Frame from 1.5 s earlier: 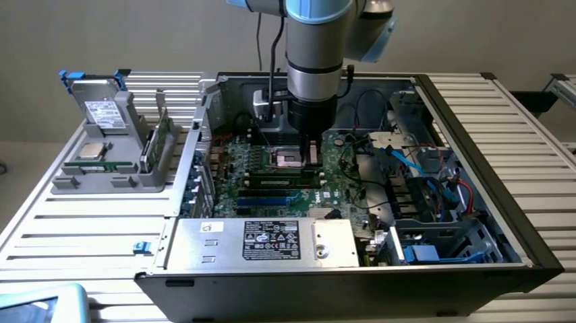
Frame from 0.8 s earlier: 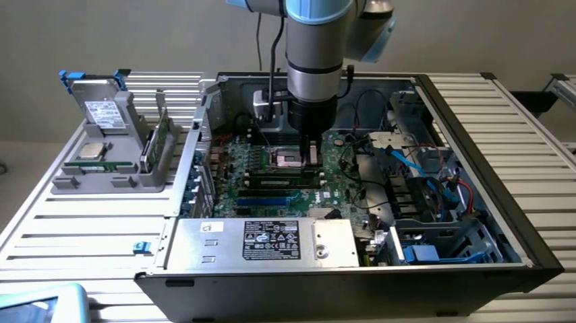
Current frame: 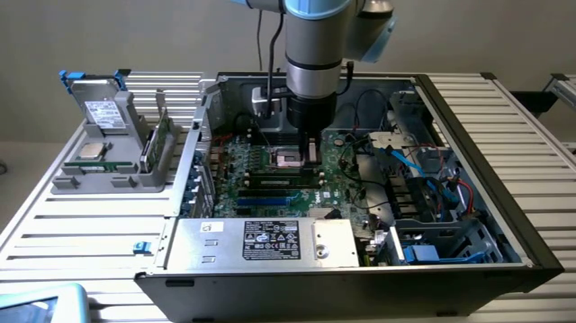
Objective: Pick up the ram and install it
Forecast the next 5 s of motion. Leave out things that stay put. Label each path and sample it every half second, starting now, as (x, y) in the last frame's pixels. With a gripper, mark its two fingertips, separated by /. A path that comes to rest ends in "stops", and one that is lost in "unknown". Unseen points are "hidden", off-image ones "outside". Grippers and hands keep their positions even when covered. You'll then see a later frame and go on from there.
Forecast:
gripper: (306, 173)/(306, 173) (296, 173)/(296, 173) (285, 173)/(285, 174) (282, 174)/(282, 174) (282, 175)/(282, 175) (281, 176)/(281, 176) (281, 176)/(281, 177) (281, 176)/(281, 177) (281, 175)/(281, 175) (285, 171)/(285, 171) (290, 169)/(290, 169)

